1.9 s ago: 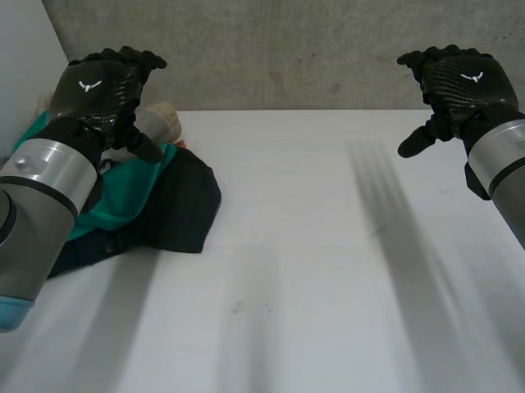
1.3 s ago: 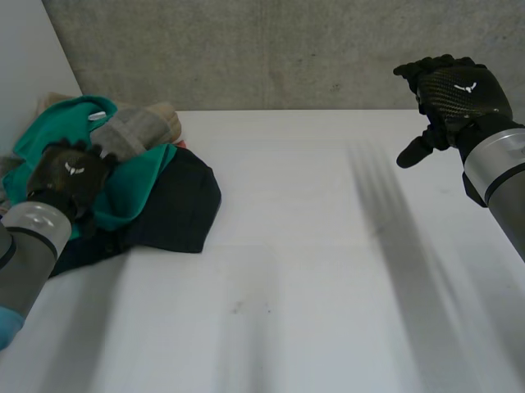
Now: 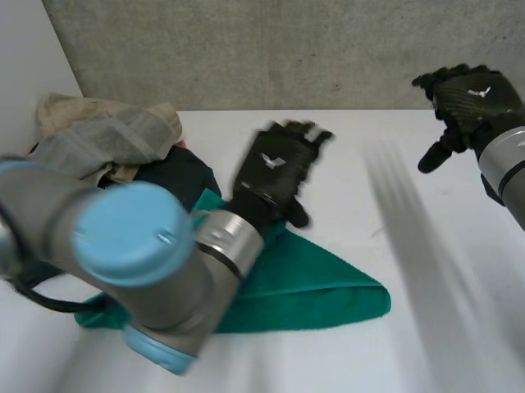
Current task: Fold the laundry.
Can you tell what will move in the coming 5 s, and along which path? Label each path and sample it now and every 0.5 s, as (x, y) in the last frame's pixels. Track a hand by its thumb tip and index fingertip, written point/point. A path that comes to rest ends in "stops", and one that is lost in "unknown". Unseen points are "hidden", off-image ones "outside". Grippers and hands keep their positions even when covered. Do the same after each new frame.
green towel: (242, 278) (242, 278) (242, 278) (242, 278) (246, 277) (266, 280) (297, 285) (318, 289) (322, 290) (327, 291) (332, 291)
dark garment: (119, 214) (119, 214) (119, 214) (119, 214) (119, 214) (119, 214) (119, 214) (115, 212) (106, 205) (97, 197) (92, 195)
grey towel: (82, 154) (82, 154) (82, 154) (82, 154) (82, 154) (82, 154) (82, 154) (76, 153) (60, 152) (44, 150) (34, 149)
left robot hand: (303, 223)/(330, 135) (320, 235)/(353, 157) (338, 247)/(376, 179) (287, 242)/(322, 177) (260, 231)/(286, 180) (230, 223)/(252, 179) (198, 217)/(219, 175) (180, 216)/(201, 171) (183, 224)/(205, 169) (185, 233)/(210, 167) (221, 264)/(252, 202)
right robot hand: (422, 168)/(415, 82) (430, 186)/(419, 103) (437, 203)/(423, 125) (424, 229)/(402, 155) (401, 246)/(374, 173) (377, 265)/(344, 193) (352, 285)/(314, 214) (343, 293)/(301, 224) (357, 286)/(316, 216) (371, 278)/(331, 209) (407, 262)/(365, 216)

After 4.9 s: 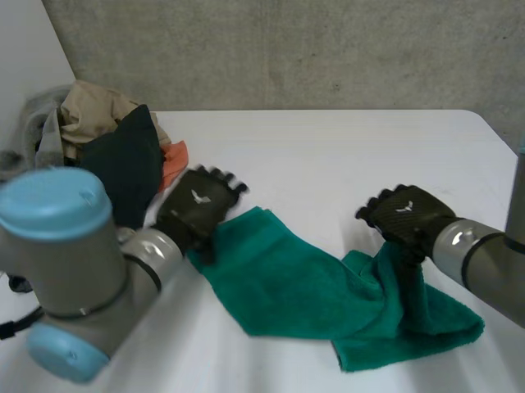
green towel: (330, 291) (340, 288) (277, 149) (286, 206) (285, 229) (310, 200) (345, 164) (312, 198) (302, 209) (299, 215) (295, 221)
left robot hand: (208, 260)/(244, 188) (269, 282)/(285, 257) (224, 211)/(238, 169) (191, 234)/(214, 172) (179, 219)/(192, 191) (177, 169)/(185, 146) (175, 115)/(181, 86) (190, 190)/(199, 157) (186, 222)/(199, 185) (179, 243)/(195, 202) (171, 264)/(191, 219)
right robot hand: (406, 266)/(358, 215) (410, 248)/(390, 219) (418, 173)/(395, 137) (411, 236)/(386, 198) (407, 256)/(379, 217) (434, 193)/(412, 158) (469, 115)/(454, 84) (430, 195)/(411, 162) (426, 219)/(404, 182) (429, 229)/(406, 188) (433, 238)/(408, 194)

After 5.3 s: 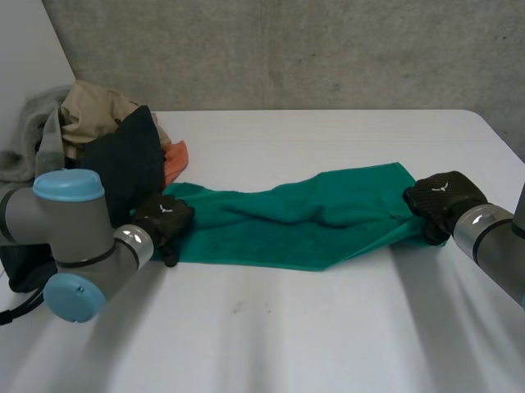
green towel: (295, 221) (299, 219) (275, 211) (293, 193) (312, 174) (322, 197) (322, 203) (323, 199) (325, 203) (331, 234) (342, 223)
left robot hand: (171, 263)/(192, 215) (175, 238)/(194, 203) (138, 176)/(156, 143) (153, 183)/(169, 151) (169, 191)/(183, 158) (161, 201)/(176, 163) (155, 207)/(171, 167) (143, 211)/(157, 176) (136, 220)/(150, 188) (164, 230)/(183, 194) (193, 188)/(204, 153)
right robot hand: (431, 241)/(406, 196) (431, 243)/(405, 199) (494, 182)/(463, 133) (467, 197)/(440, 154) (441, 212)/(417, 175) (467, 235)/(439, 191) (441, 231)/(405, 195) (475, 224)/(445, 191) (516, 222)/(494, 191) (504, 230)/(480, 198) (470, 192)/(460, 165)

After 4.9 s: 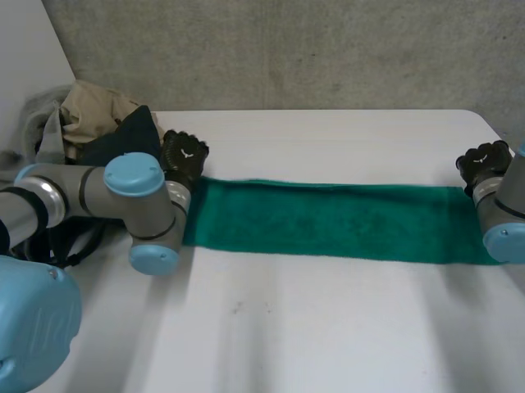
green towel: (336, 222) (363, 226) (390, 231) (377, 223) (330, 232) (334, 233) (334, 233) (337, 232) (327, 234) (312, 236) (301, 238)
left robot hand: (195, 185)/(204, 153) (186, 201)/(201, 153) (178, 217)/(197, 153) (167, 225)/(190, 151) (185, 226)/(210, 151) (205, 228)/(235, 151) (202, 236)/(228, 156) (204, 239)/(228, 158) (226, 250)/(248, 173) (254, 264)/(272, 191) (273, 271)/(290, 200)
right robot hand: (470, 192)/(460, 165) outside outside (390, 176)/(359, 139) (361, 228)/(321, 165) (433, 238)/(408, 203) (411, 244)/(389, 198) (429, 254)/(409, 214) (405, 257)/(386, 214) (367, 259)/(349, 208) (340, 262)/(324, 204)

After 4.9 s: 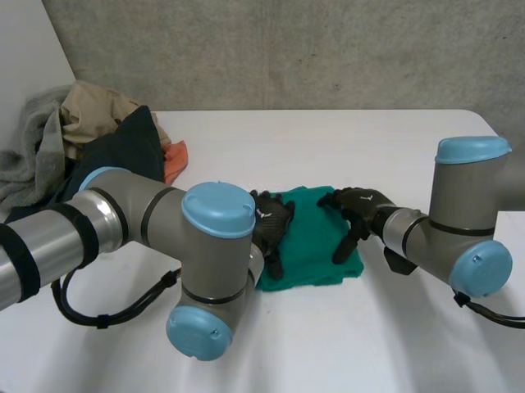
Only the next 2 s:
green towel: (301, 238) (300, 238) (299, 238) (332, 216) (431, 157)
left robot hand: (276, 275)/(291, 206) (258, 252)/(283, 176) (250, 250)/(277, 170) (250, 251)/(275, 170) (253, 239)/(278, 158)
right robot hand: (337, 260)/(320, 203) (351, 269)/(342, 208) (337, 272)/(330, 219) (358, 230)/(356, 195) (444, 166)/(452, 138)

